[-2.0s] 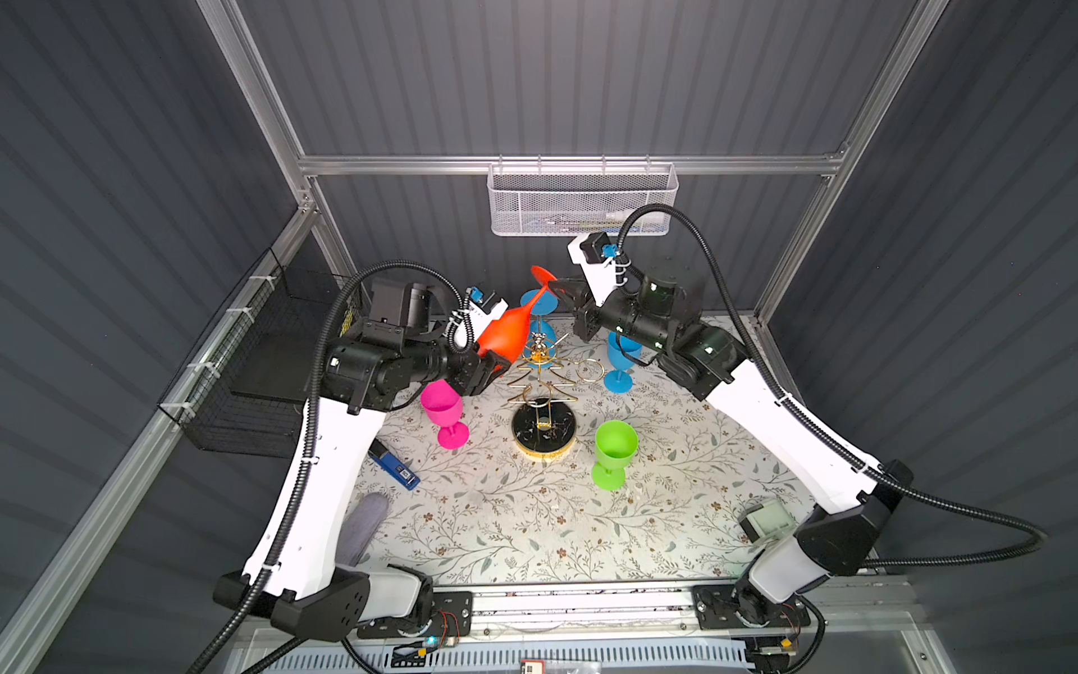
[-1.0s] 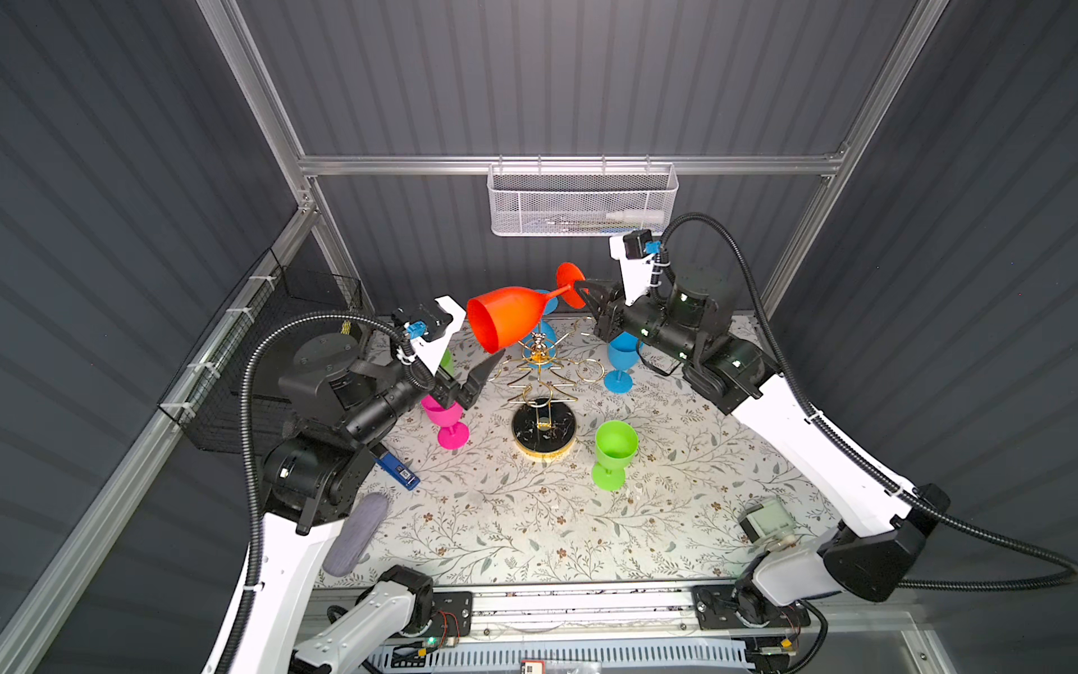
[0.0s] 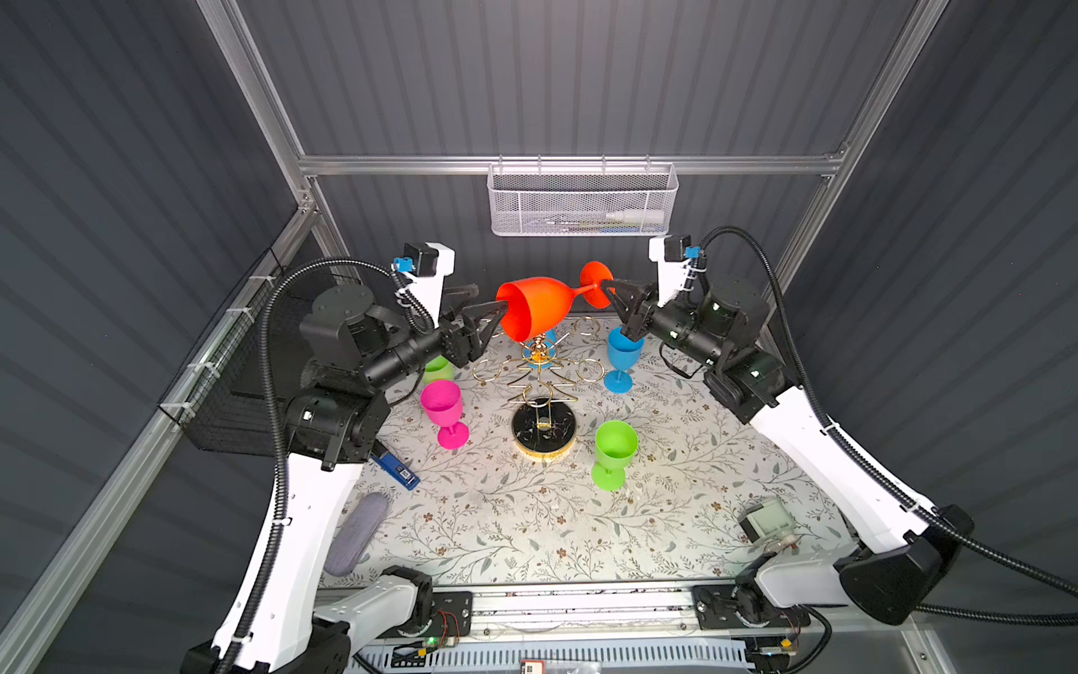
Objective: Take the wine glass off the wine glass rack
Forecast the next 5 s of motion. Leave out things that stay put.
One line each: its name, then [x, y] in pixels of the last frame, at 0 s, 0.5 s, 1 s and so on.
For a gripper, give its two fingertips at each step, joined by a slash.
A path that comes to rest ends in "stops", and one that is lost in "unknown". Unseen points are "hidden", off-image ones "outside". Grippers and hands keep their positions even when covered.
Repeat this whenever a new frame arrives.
red wine glass: [547, 302] [548, 306] [549, 310] [545, 311] [534, 307] [501, 296] [445, 285] [410, 338] [401, 363] [399, 380] [400, 395]
robot's left gripper: [478, 289]/[505, 304] [493, 288]/[509, 300] [492, 296]/[510, 312] [496, 298]/[510, 311] [497, 300]/[498, 300] [473, 291]/[475, 291] [408, 289]/[409, 289] [379, 344]/[380, 344] [349, 376]/[351, 376] [364, 387]/[366, 387] [375, 395]/[377, 394]
robot's right gripper: [602, 283]/[604, 282] [603, 287]/[604, 286] [599, 288]/[600, 287] [596, 288]/[597, 287] [589, 291]/[590, 291] [584, 297]/[601, 288] [608, 299]/[637, 286] [624, 303]/[657, 291] [632, 308]/[665, 298] [636, 313]/[668, 304] [640, 315]/[672, 306]

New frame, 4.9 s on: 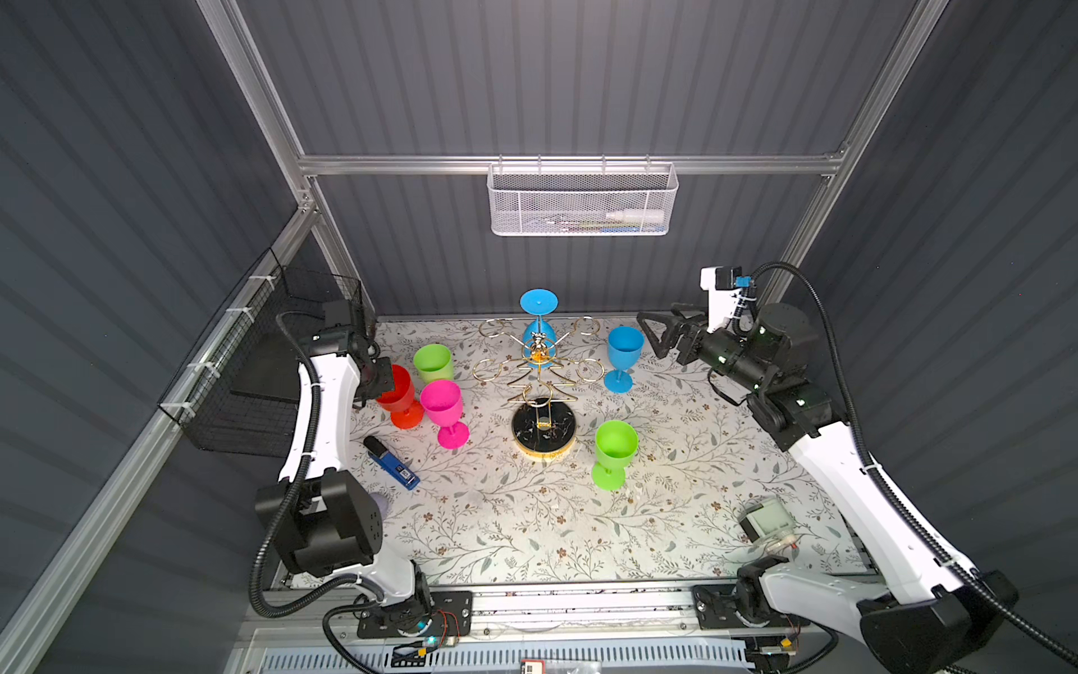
robot's left gripper: [374, 392]/[375, 392] [383, 399]/[384, 399] [386, 406]/[391, 405] [379, 404]/[399, 400] [370, 373]/[395, 368] [373, 337]/[405, 336] [394, 303]/[423, 304] [471, 286]/[492, 283] [503, 292]/[522, 289] [514, 296]/[527, 294] [519, 296]/[531, 293]
robot's right gripper: [639, 315]/[671, 306] [639, 315]/[670, 308] [640, 314]/[670, 308] [638, 313]/[668, 308] [625, 293]/[644, 294] [595, 286]/[606, 291] [577, 290]/[589, 297] [626, 289]/[656, 288] [651, 307]/[689, 303] stops

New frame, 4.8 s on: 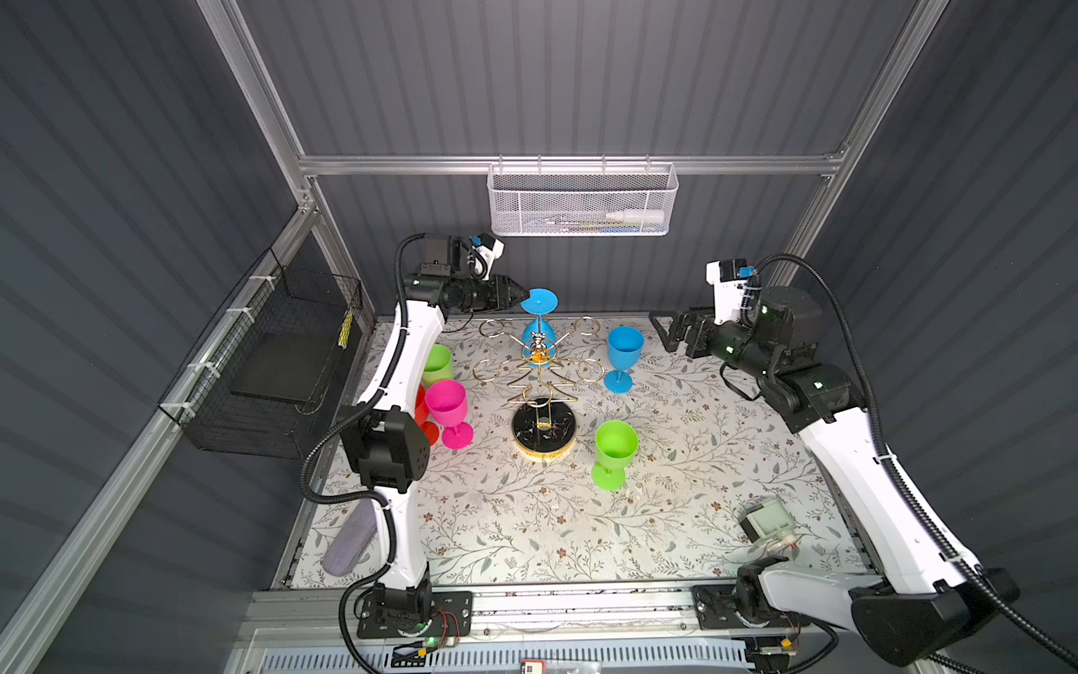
robot's left gripper: [518, 296]/[529, 294] [524, 297]/[529, 295] [530, 288]/[531, 287] [530, 283]/[530, 282] [527, 279]/[527, 278] [526, 289]/[527, 289] [537, 288]/[537, 287] [539, 293]/[540, 292] [539, 294]/[540, 294] [540, 298]/[541, 297] [549, 295]/[549, 294]

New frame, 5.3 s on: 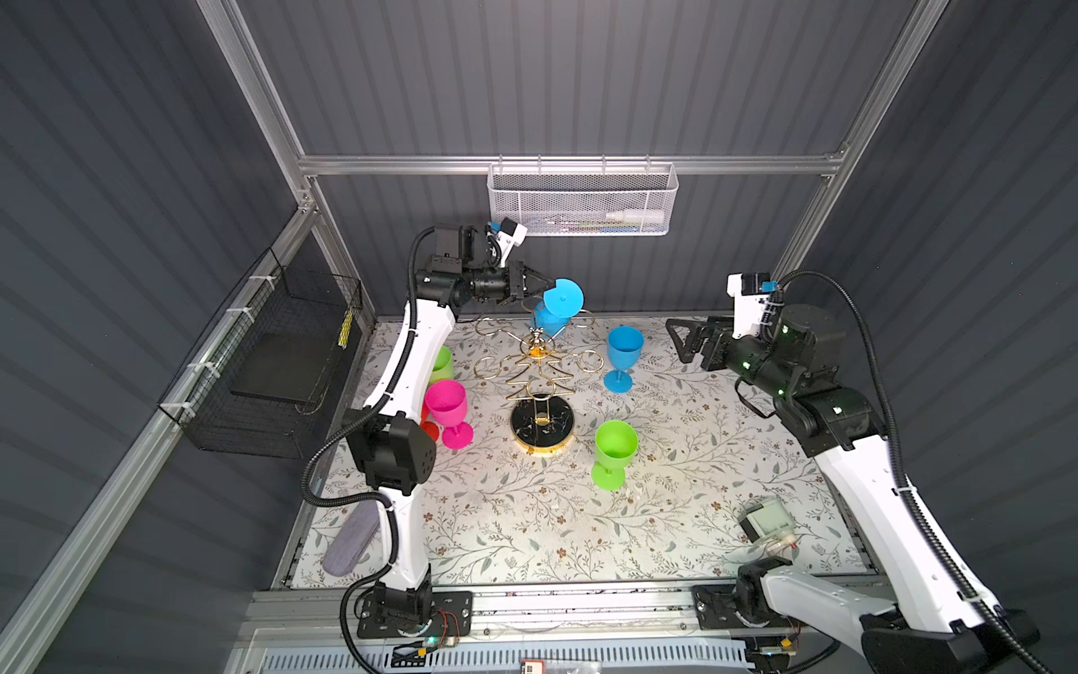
blue wine glass: [558, 307] [561, 285] [565, 267] [570, 256] [571, 263] [573, 271] [572, 276] [571, 274] [586, 282] [612, 301] [606, 318]
robot's left gripper: [552, 283]/[552, 282] [555, 260]/[555, 260] [556, 245]/[556, 244] [553, 233]/[553, 233] [549, 240]/[549, 240] [544, 247]/[544, 247] [543, 252]/[543, 252] [543, 250]/[542, 250] [544, 249]/[539, 248] [517, 251]/[529, 268] [537, 285]/[551, 314]
robot's right gripper: [668, 322]/[708, 319] [670, 322]/[709, 319] [670, 320]/[708, 316] [659, 321]/[696, 305] [623, 331]/[654, 291] [587, 319]/[615, 271] [563, 304]/[590, 257] [557, 302]/[580, 264] [574, 314]/[599, 279] [601, 338]/[629, 310] [601, 353]/[627, 325]

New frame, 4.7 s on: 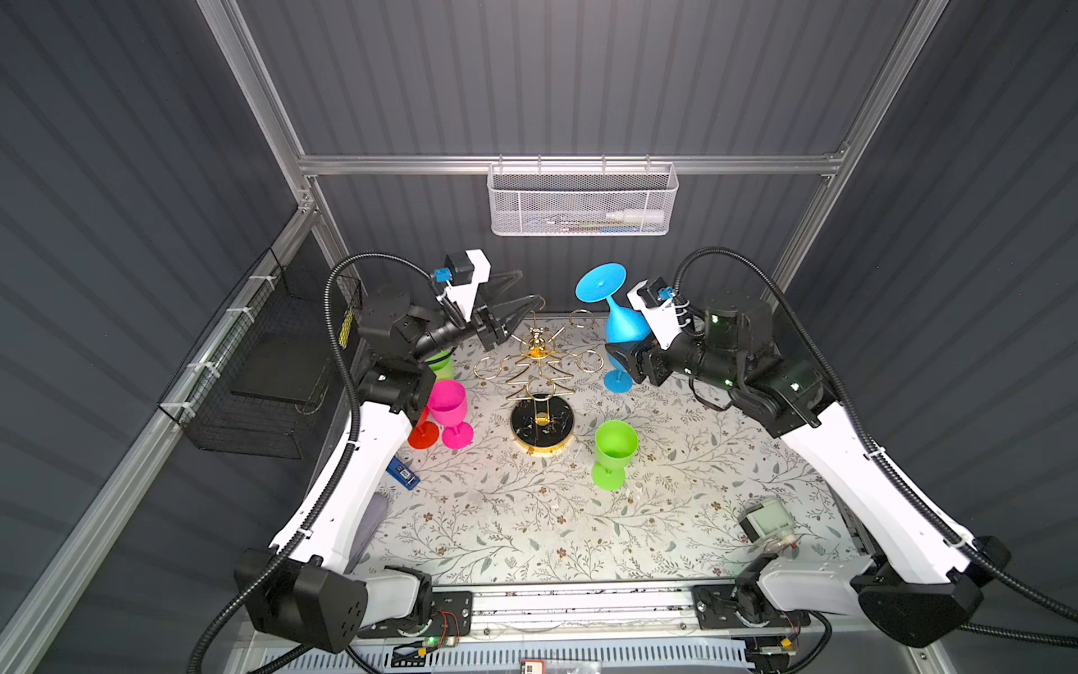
blue wine glass: [618, 312] [596, 324] [580, 333] [576, 331] [574, 328] [573, 324] [574, 321] [583, 312] [665, 301] [657, 348] [650, 393]
robot's left gripper: [523, 274]/[539, 298] [546, 289]/[558, 319] [551, 296]/[561, 320] [547, 298]/[548, 300] [519, 303]/[520, 304] [517, 299]/[519, 300] [519, 298]/[520, 299] [504, 288]/[530, 301] [450, 282]/[505, 299] [416, 295]/[471, 304] [399, 305]/[456, 309]
robot's right gripper: [608, 347]/[635, 320] [590, 359]/[615, 332] [575, 370]/[598, 341] [567, 373]/[597, 339] [645, 343]/[665, 324] [626, 333]/[637, 326] [604, 326]/[607, 325] [614, 317]/[615, 317] [729, 307]/[731, 307] [713, 378]/[715, 378] [669, 389]/[671, 389]

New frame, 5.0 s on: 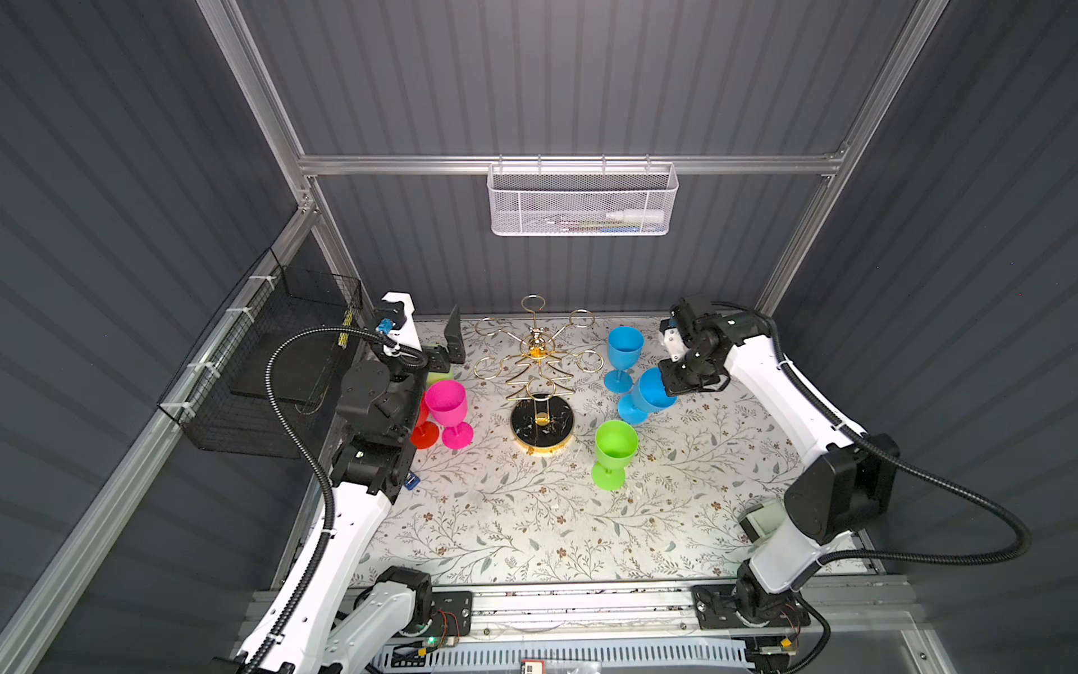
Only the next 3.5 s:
robot's left gripper: [399, 304]/[456, 308] [396, 315]/[452, 317] [394, 323]/[450, 324] [403, 366]/[454, 365] [401, 410]/[449, 406] [401, 426]/[447, 421] [409, 429]/[453, 425] [413, 425]/[457, 422]
robot's right gripper: [671, 389]/[673, 388] [658, 386]/[663, 385] [649, 375]/[665, 372] [684, 378]/[728, 377] [703, 402]/[748, 406] [700, 407]/[743, 410] stops

